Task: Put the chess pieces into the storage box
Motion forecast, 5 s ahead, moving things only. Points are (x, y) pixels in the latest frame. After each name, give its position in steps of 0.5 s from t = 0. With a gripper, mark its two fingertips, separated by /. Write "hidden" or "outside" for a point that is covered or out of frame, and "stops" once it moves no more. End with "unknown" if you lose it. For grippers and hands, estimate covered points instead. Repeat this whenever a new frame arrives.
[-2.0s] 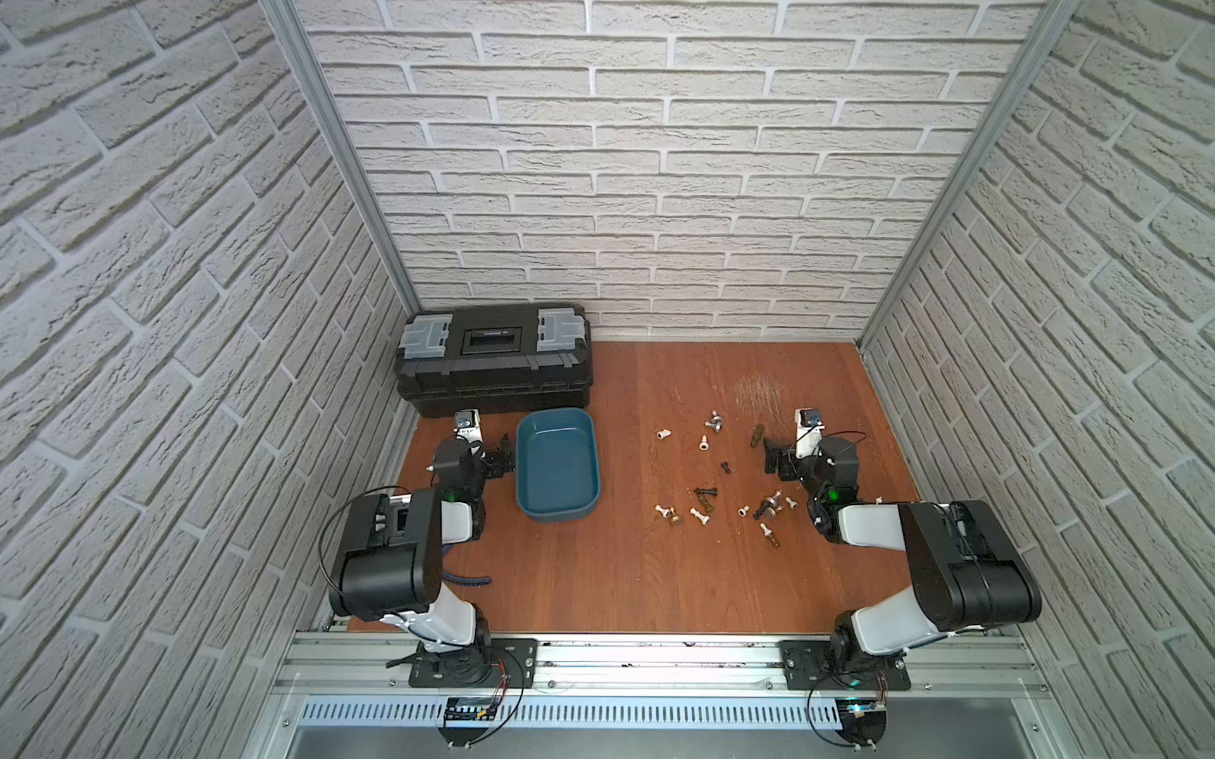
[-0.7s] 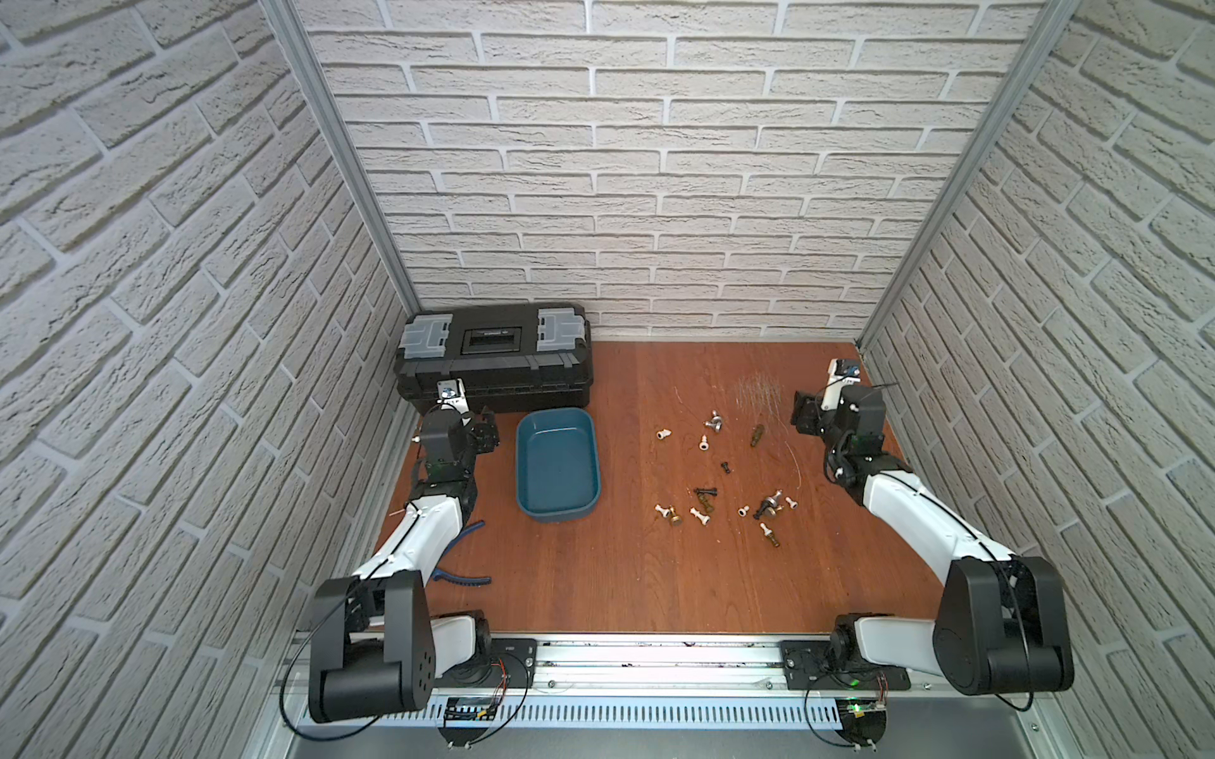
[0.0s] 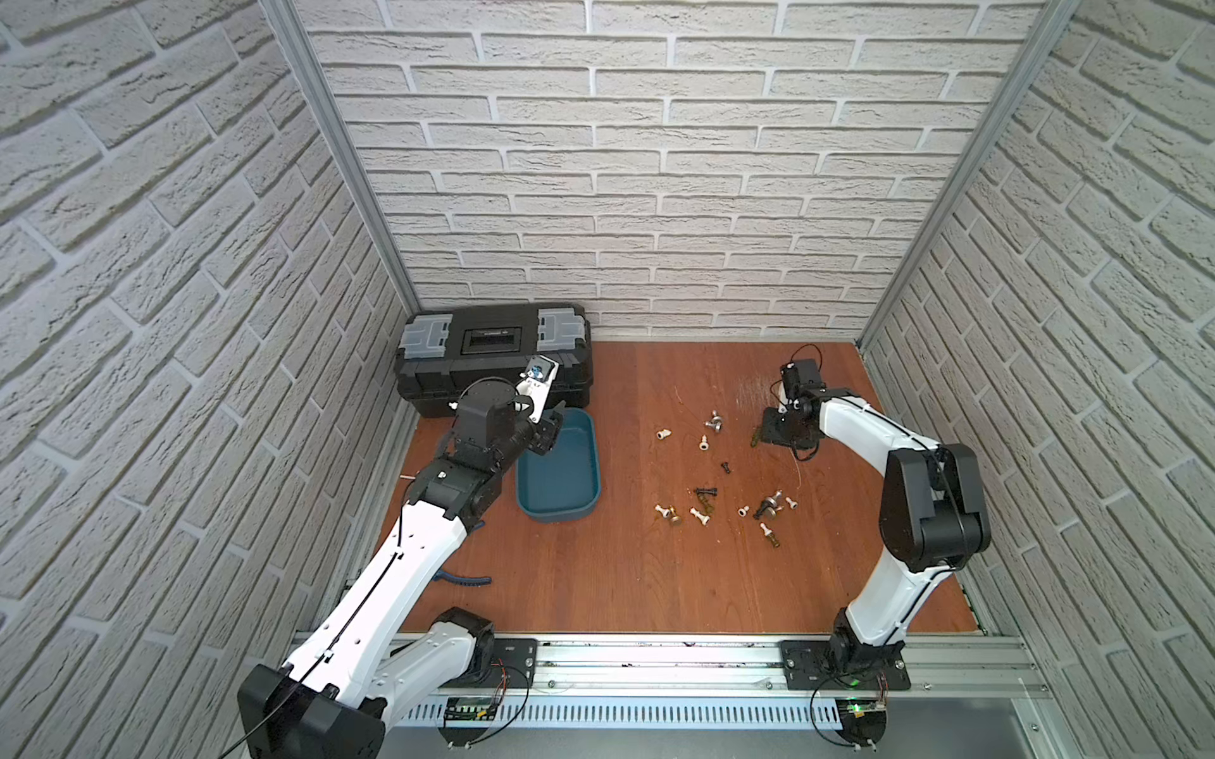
dark brown chess piece: (757, 435) hidden hidden hidden hidden hidden (549, 507) (549, 507) (549, 507) hidden hidden
robot's left gripper: (529, 392)/(561, 403) (553, 405)/(582, 421) (554, 408)/(583, 424) (535, 411)/(567, 426) (504, 406)/(539, 413) (437, 449)/(473, 437) (450, 462)/(484, 451) (546, 439)/(576, 452) (624, 412)/(647, 424) (640, 420)/(660, 430) (649, 429)/(665, 437)
robot's right gripper: (763, 434)/(784, 439) (750, 433)/(770, 437) (754, 440)/(762, 441) (756, 442)/(762, 443) (710, 438)/(717, 438) (583, 468)/(589, 466) (571, 480)/(585, 473) (668, 446)/(683, 441) (740, 460)/(754, 459) (739, 469)/(753, 468) (737, 471)/(750, 470)

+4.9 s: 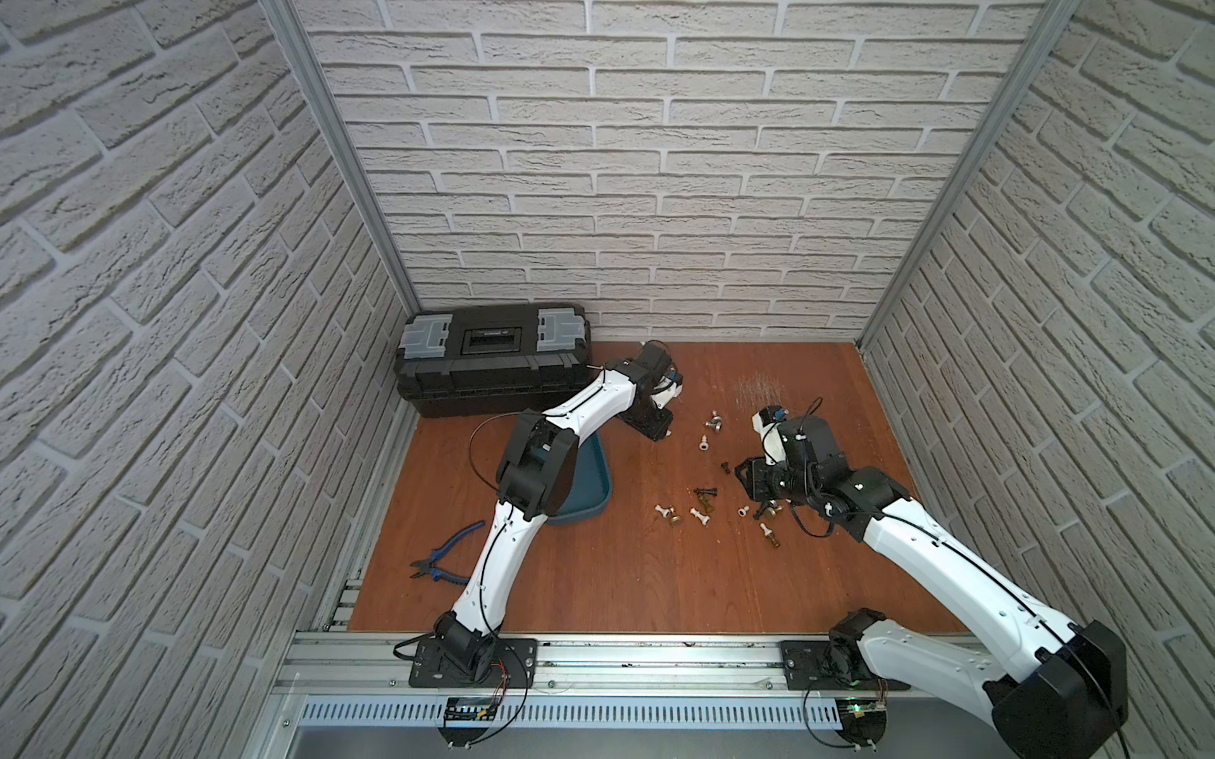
white knight chess piece: (663, 433) hidden hidden hidden (685, 393) hidden hidden hidden hidden hidden hidden
robot's left gripper: (649, 428)/(665, 436) (655, 433)/(669, 442) (665, 440)/(670, 444) (664, 439)/(671, 443) (660, 383)/(680, 388) (668, 394)/(692, 394) (671, 387)/(695, 385) (671, 393)/(694, 390) (673, 397)/(689, 395) stops
robot's right gripper: (738, 471)/(751, 470) (733, 473)/(746, 472) (733, 473)/(746, 472) (735, 474)/(748, 473) (743, 467)/(756, 467) (742, 470)/(755, 471) (740, 481)/(753, 481) (743, 486)/(755, 487) (743, 492)/(755, 492) stops

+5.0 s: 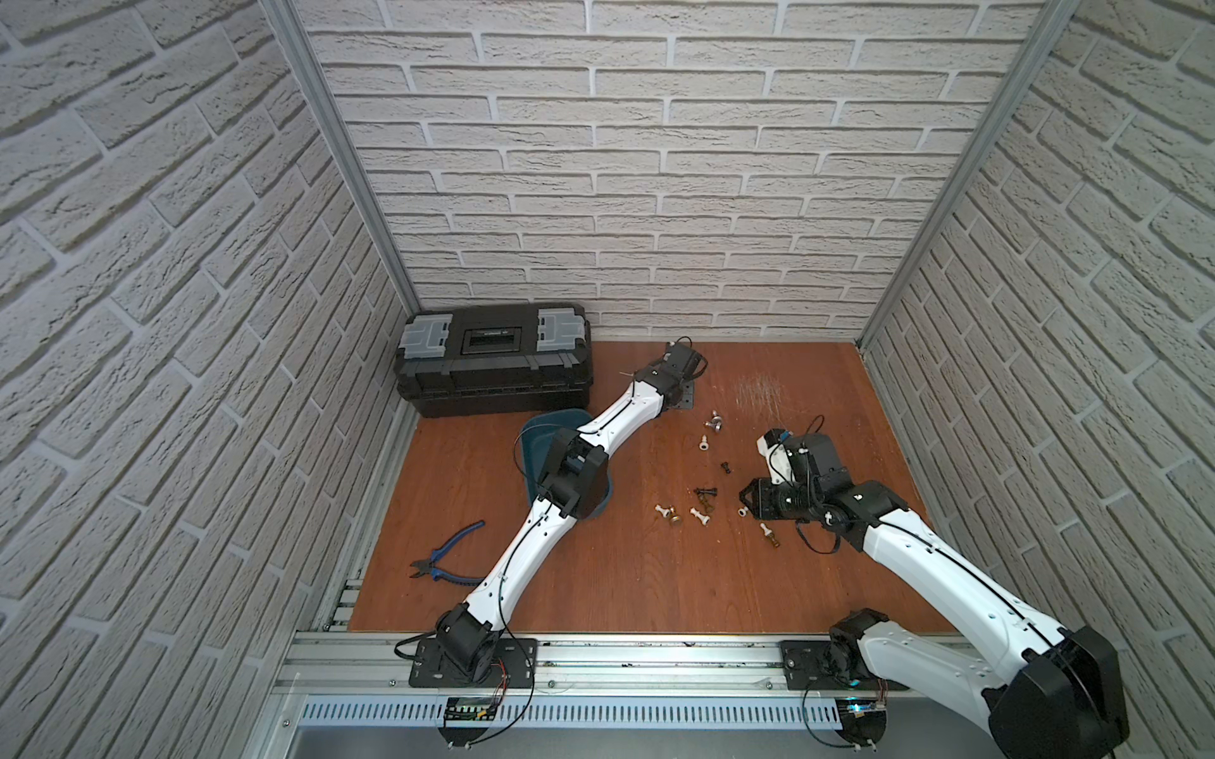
robot's left gripper: (668, 396)/(680, 395) (669, 396)/(679, 396) (671, 397)/(678, 397) (669, 406)/(676, 406) (661, 419)/(669, 420) (599, 460)/(607, 460) (545, 494)/(568, 489) (563, 458)/(586, 456) (580, 445)/(602, 445) (576, 451)/(598, 451) (570, 456)/(592, 455)
robot's right gripper: (742, 496)/(753, 496) (742, 501)/(754, 501) (741, 502)/(753, 502) (742, 501)/(753, 501) (740, 486)/(752, 486) (723, 471)/(735, 472) (709, 461)/(723, 461) (726, 465)/(739, 464) (689, 483)/(702, 479) (679, 519)/(696, 512) (673, 522)/(687, 516)

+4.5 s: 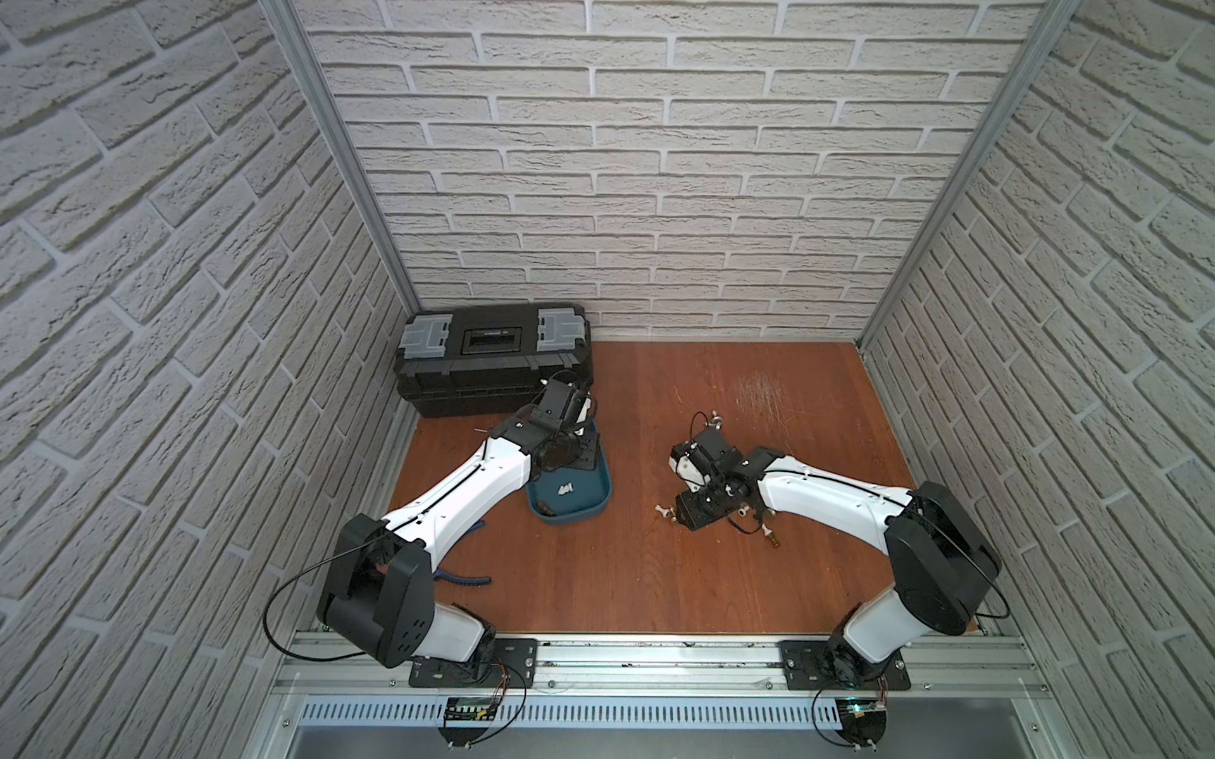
light brown chess piece: (674, 516) hidden hidden hidden hidden hidden hidden hidden hidden (577, 450) (577, 450)
robot's left gripper: (576, 451)/(598, 451) (570, 456)/(592, 455) (565, 465)/(587, 464) (557, 457)/(579, 456) (509, 465)/(530, 459) (510, 473)/(531, 468) (533, 478)/(553, 479) (615, 489)/(625, 507) (653, 496)/(658, 516) (665, 501)/(667, 520) (660, 511)/(661, 523)
robot's right gripper: (679, 519)/(696, 512) (673, 522)/(687, 516) (673, 523)/(685, 517) (676, 509)/(686, 504) (592, 467)/(600, 463) (570, 475)/(582, 466) (590, 458)/(606, 448) (701, 453)/(719, 446) (729, 451)/(746, 445) stops

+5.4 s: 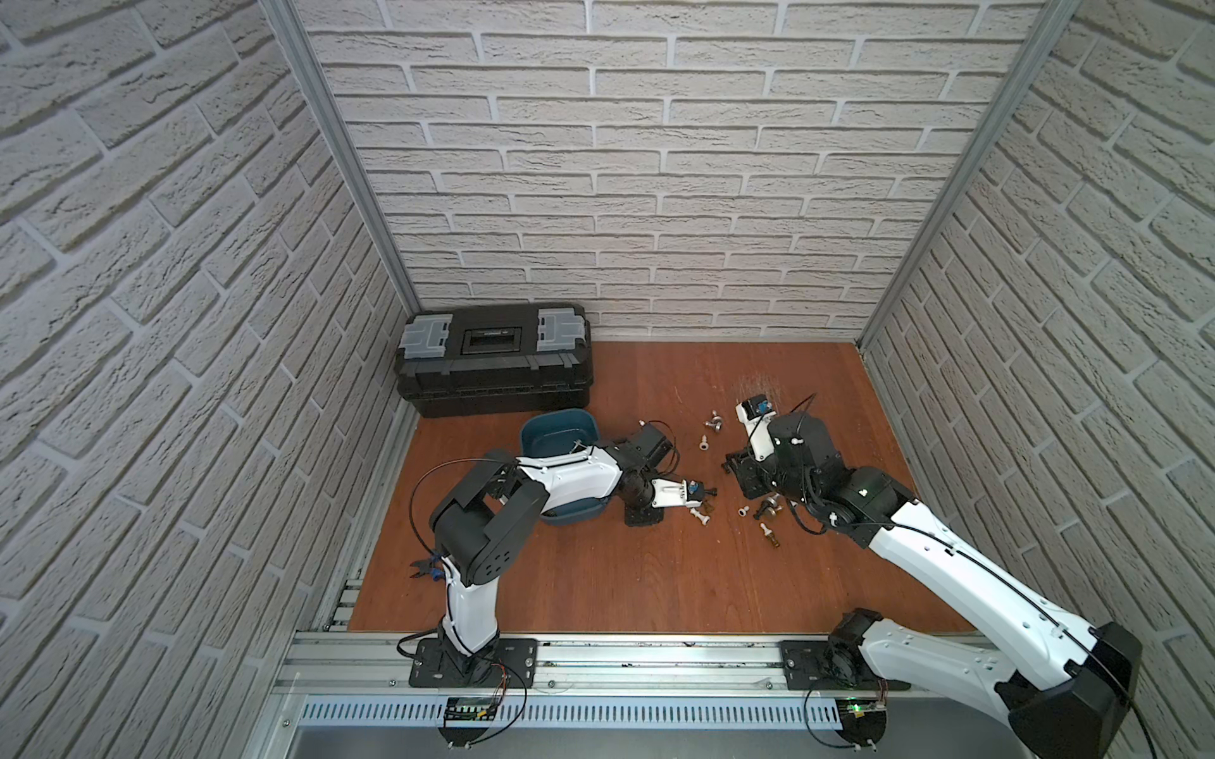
white bishop chess piece: (701, 516) (701, 516) (701, 516) (701, 516) (701, 516) (701, 516) (701, 516) (701, 516) hidden hidden (669, 499)
robot's left gripper: (659, 511)/(660, 518) (602, 419)/(608, 423) (535, 454)/(542, 453) (534, 449)/(548, 448) (601, 456)/(612, 464) (638, 478)/(646, 491) (638, 475)/(646, 488) (638, 477)/(646, 491) (639, 481)/(648, 496) (635, 479)/(644, 493) (606, 449)/(618, 461)
robot's right gripper: (729, 457)/(746, 451) (723, 454)/(740, 449) (711, 461)/(727, 457) (719, 476)/(737, 472) (730, 499)/(747, 496) (733, 519)/(749, 517) (710, 520)/(725, 518) (699, 525)/(713, 520) (695, 525)/(707, 520) (694, 527)/(702, 523) (680, 510)/(688, 507)

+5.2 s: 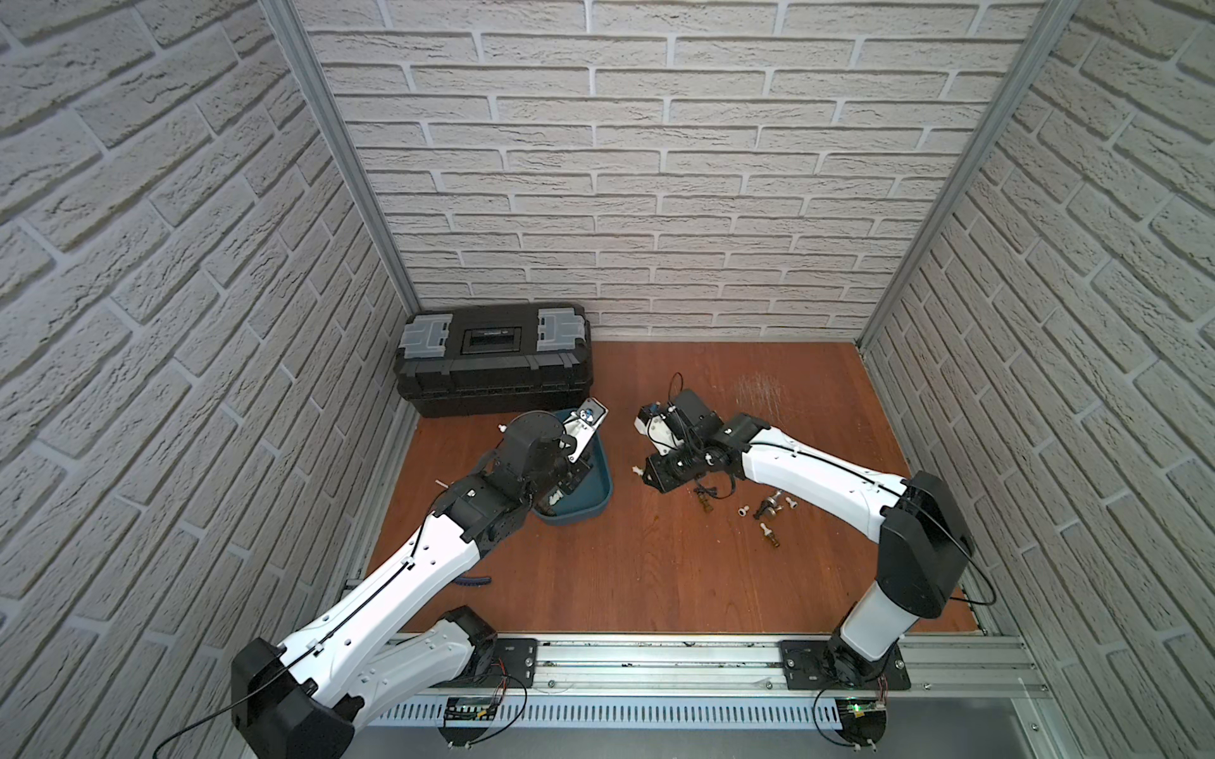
white bishop chess piece: (642, 472) (575, 484) (566, 493) hidden hidden hidden hidden hidden hidden (566, 493) (568, 493)
robot's left gripper: (576, 431)/(589, 440) (519, 420)/(536, 423) (559, 432)/(574, 436) (670, 486)/(687, 489) (691, 498)/(709, 497) (696, 506)/(711, 505) (694, 510)/(705, 509) (692, 510)/(700, 510) (627, 463)/(636, 462) (555, 474)/(569, 471) (556, 471)/(574, 468)
robot's right gripper: (646, 482)/(653, 478) (577, 472)/(589, 467) (617, 450)/(634, 444) (731, 476)/(749, 475) (763, 481)/(781, 480) (776, 486)/(794, 485) (785, 488)/(803, 488) (776, 486)/(793, 486) (735, 491)/(751, 490) (719, 493)/(734, 490) (707, 502)/(720, 491)

